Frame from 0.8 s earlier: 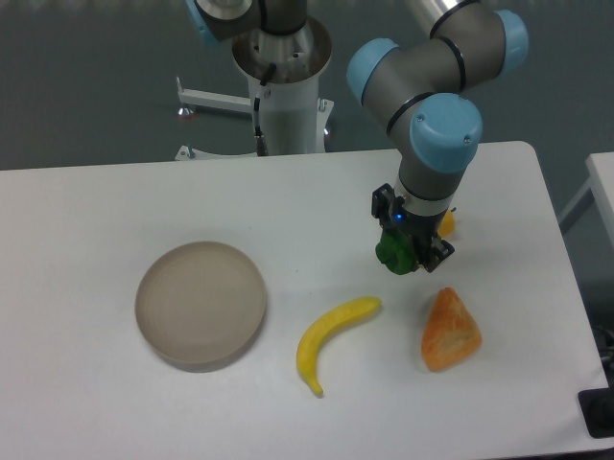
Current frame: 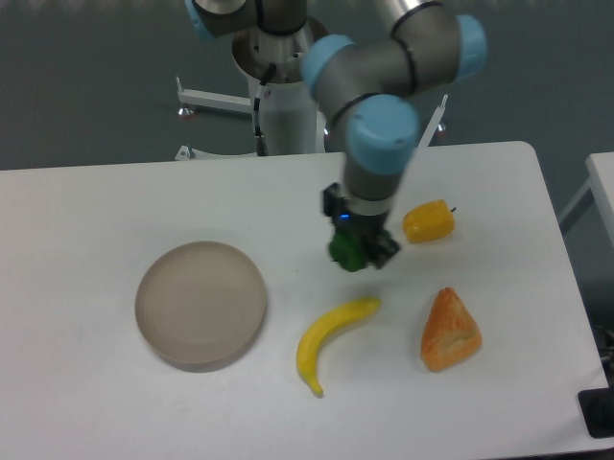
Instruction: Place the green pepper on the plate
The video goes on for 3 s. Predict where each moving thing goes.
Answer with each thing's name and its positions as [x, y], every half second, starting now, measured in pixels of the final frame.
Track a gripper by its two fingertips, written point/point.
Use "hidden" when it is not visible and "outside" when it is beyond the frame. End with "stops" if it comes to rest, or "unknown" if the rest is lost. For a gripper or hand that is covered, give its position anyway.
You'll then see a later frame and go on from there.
green bell pepper: [354, 244] [255, 267] [190, 283] [173, 288] stops
gripper: [365, 251]/[358, 243] [225, 274]/[218, 267] [175, 289]/[167, 282] [182, 307]/[148, 272] [213, 307]/[175, 274] [326, 297]/[285, 265] [378, 276]/[344, 238]

